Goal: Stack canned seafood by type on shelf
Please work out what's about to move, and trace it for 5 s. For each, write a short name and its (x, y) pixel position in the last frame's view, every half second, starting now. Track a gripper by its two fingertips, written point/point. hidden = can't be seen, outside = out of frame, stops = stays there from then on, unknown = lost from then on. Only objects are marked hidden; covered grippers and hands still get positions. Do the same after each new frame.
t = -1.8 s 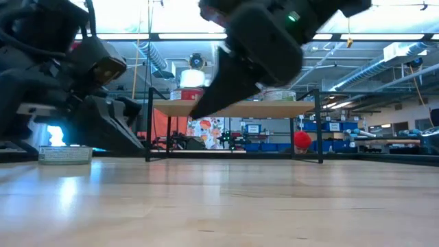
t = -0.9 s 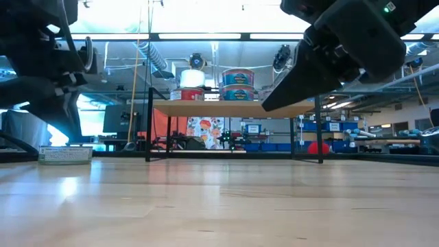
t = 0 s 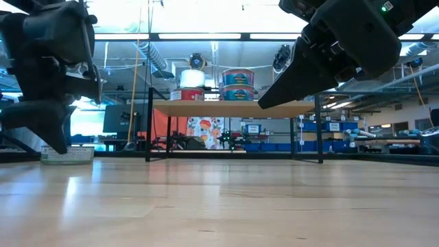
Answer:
green tuna can: (67, 155) (75, 155) (85, 156) (96, 158) (102, 158) (104, 158) (108, 158) (114, 150) (119, 156) (121, 164) (121, 164)
robot's left gripper: (67, 148)/(63, 153) (74, 151)/(74, 151) (87, 151)/(87, 151) (93, 120)/(93, 120) (100, 104)/(87, 104) (98, 138)/(80, 145) (98, 153)/(88, 158) (96, 144)/(95, 144) (121, 95)/(121, 95) (127, 96)/(127, 96) (126, 135)/(126, 135)
robot's right gripper: (261, 106)/(261, 106) (261, 106)/(261, 106) (265, 105)/(265, 105) (267, 104)/(267, 104) (267, 103)/(267, 103) (266, 102)/(266, 102) (264, 100)/(264, 100) (264, 100)/(264, 100) (268, 99)/(268, 99) (265, 93)/(265, 93) (180, 84)/(180, 84)

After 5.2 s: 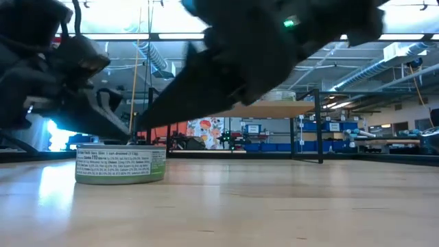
green tuna can: (121, 164) (123, 163) (130, 161) (136, 137) (159, 155) (166, 157) (162, 148) (158, 138) (160, 138) (168, 139) (168, 139)
robot's left gripper: (128, 137)/(128, 137) (120, 145)/(120, 145) (124, 162)/(124, 162) (121, 171)/(121, 171) (124, 168)/(124, 168) (149, 160)/(149, 160) (158, 173)/(158, 173) (154, 176)/(154, 176) (153, 177)/(153, 177) (152, 178)/(152, 178) (150, 179)/(150, 179)
robot's right gripper: (146, 122)/(147, 122) (116, 158)/(117, 158) (118, 145)/(119, 145) (130, 100)/(131, 100) (143, 103)/(145, 103) (174, 146)/(174, 145) (174, 150)/(174, 150) (158, 112)/(159, 112) (164, 105)/(165, 105) (169, 102)/(176, 103) (173, 87)/(192, 90)

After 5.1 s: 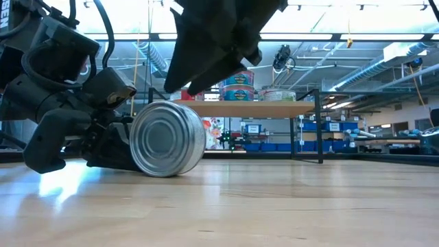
green tuna can: (167, 139) (168, 139) (164, 139) (156, 138) (155, 139) (155, 139) (161, 139) (185, 106) (217, 49) (264, 36) (275, 47)
robot's right gripper: (169, 90)/(191, 93) (161, 106)/(185, 110) (166, 104)/(189, 108) (150, 84)/(188, 101) (142, 60)/(186, 87) (130, 97)/(177, 113) (135, 105)/(175, 118) (156, 132)/(181, 132) (210, 51)/(217, 48) (268, 27)/(269, 18) (285, 66)/(284, 57)

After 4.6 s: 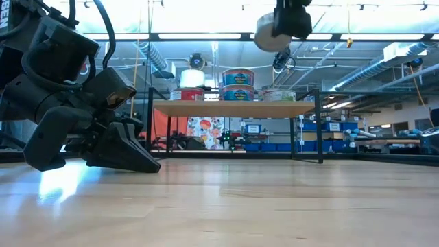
green tuna can: (273, 33) (275, 51) (277, 68) (279, 82) (277, 81) (276, 84) stops
robot's left gripper: (149, 180)/(149, 180) (149, 180)/(149, 180) (149, 180)/(149, 180) (149, 180)/(149, 180) (149, 180)/(149, 180) (150, 179)/(149, 180) (149, 180)/(149, 180) (150, 178)/(150, 179) (137, 169)/(137, 169) (130, 163)/(130, 163) (129, 163)/(129, 163)
robot's right gripper: (272, 35)/(273, 26) (287, 71)/(286, 62) (284, 85)/(283, 76) (279, 91)/(280, 75) (272, 91)/(274, 77) (264, 84)/(270, 72) (260, 74)/(267, 64) (301, 41)/(302, 44) outside outside outside

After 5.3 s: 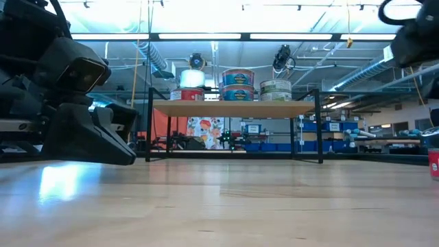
red tuna can: (436, 165) (437, 165) (432, 165) (423, 167) (423, 167) (423, 167) (422, 167) (417, 167) (408, 166) (380, 165) (349, 164)
robot's left gripper: (129, 162)/(129, 162) (129, 163)/(129, 163) (128, 164)/(127, 164) (127, 164)/(127, 164) (127, 164)/(127, 164) (127, 164)/(127, 164) (127, 164)/(127, 164) (127, 164)/(127, 164) (127, 164)/(127, 164) (129, 162)/(129, 162) (152, 141)/(152, 141)
robot's right gripper: outside outside outside outside outside outside outside outside outside outside (388, 158)/(387, 158)

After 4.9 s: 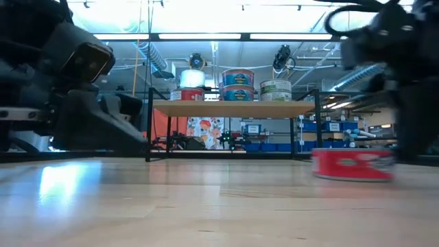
red tuna can: (353, 165) (334, 164) (314, 163) (314, 163) (305, 162) (283, 150) (251, 131) (243, 137) (277, 167) (275, 167) (261, 167)
robot's left gripper: (142, 149)/(141, 149) (184, 133)/(184, 133) (191, 142)/(191, 142) (185, 152)/(185, 152) (181, 170)/(181, 170) (184, 164)/(184, 164) (181, 151)/(180, 151) (174, 148)/(174, 148) (173, 148)/(173, 148) (203, 139)/(203, 139) (226, 134)/(226, 134)
robot's right gripper: (416, 163)/(416, 163) (372, 141)/(371, 141) (303, 141)/(303, 141) (311, 138)/(306, 136) (308, 162)/(306, 159) (287, 133)/(286, 133) (245, 93)/(245, 93) (220, 77)/(220, 77) (226, 75)/(226, 75) (326, 131)/(326, 131) (291, 169)/(291, 168)

